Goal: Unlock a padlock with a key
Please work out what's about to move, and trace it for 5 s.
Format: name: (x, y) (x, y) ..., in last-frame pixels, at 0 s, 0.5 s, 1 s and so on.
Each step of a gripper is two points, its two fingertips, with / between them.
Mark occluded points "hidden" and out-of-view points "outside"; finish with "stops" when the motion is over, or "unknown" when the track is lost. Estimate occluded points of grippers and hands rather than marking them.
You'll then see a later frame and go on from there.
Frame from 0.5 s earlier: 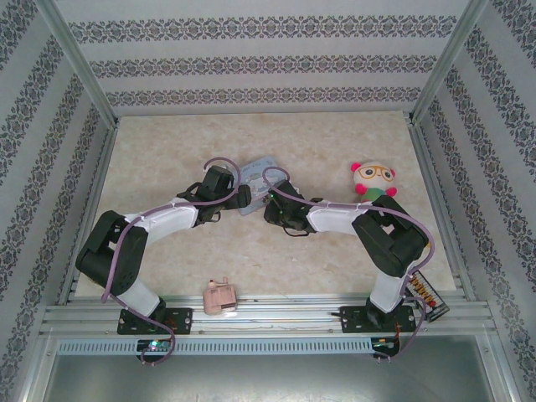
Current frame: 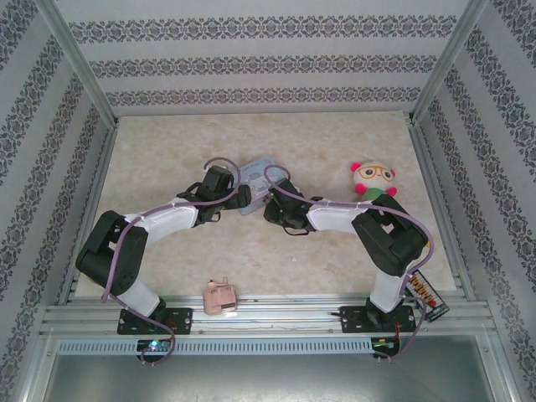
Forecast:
small black padlock with key: (269, 201) (269, 200) (269, 200) (269, 199) (269, 199) (274, 200) (287, 202) (299, 206) (307, 211) hidden hidden
robot's left gripper: (220, 196)/(247, 192) (220, 196)/(247, 192) (220, 196)/(247, 192) (219, 196)/(246, 193) (219, 200)/(245, 196) (220, 201)/(245, 196) (215, 199)/(240, 191) (217, 198)/(240, 188) (227, 192)/(247, 182) (235, 172)/(251, 162) (239, 166)/(257, 154)
robot's right gripper: (269, 213)/(275, 215) (269, 212)/(274, 214) (269, 210)/(274, 213) (268, 209)/(273, 212) (269, 203)/(273, 206) (272, 207)/(277, 210) (284, 209)/(289, 212) (297, 215)/(303, 217) (308, 225)/(314, 226) (301, 230)/(308, 231) (301, 230)/(307, 231)

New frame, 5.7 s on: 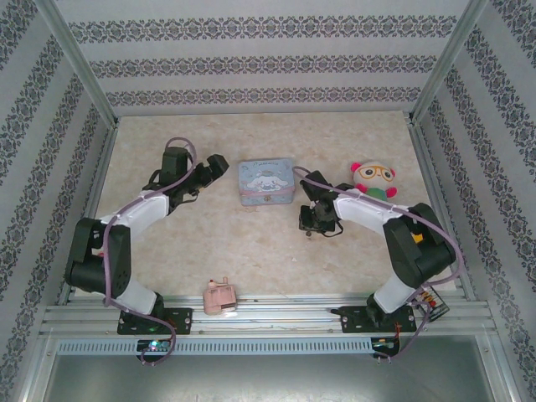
robot's left gripper: (209, 177)/(227, 162) (195, 179)/(212, 164) (179, 175)/(197, 159) (157, 187)/(179, 172) (140, 202)/(166, 187) (134, 198)/(162, 187) (141, 191)/(169, 185) (162, 190)/(189, 192) (163, 182)/(190, 183) stops
robot's right gripper: (305, 228)/(311, 229) (301, 226)/(313, 228) (305, 213)/(322, 215) (332, 206)/(354, 211) (345, 191)/(375, 200) (354, 179)/(383, 188) (359, 183)/(390, 188) (357, 190)/(389, 193) (350, 191)/(380, 192) (352, 192)/(382, 194) (349, 177)/(378, 178)

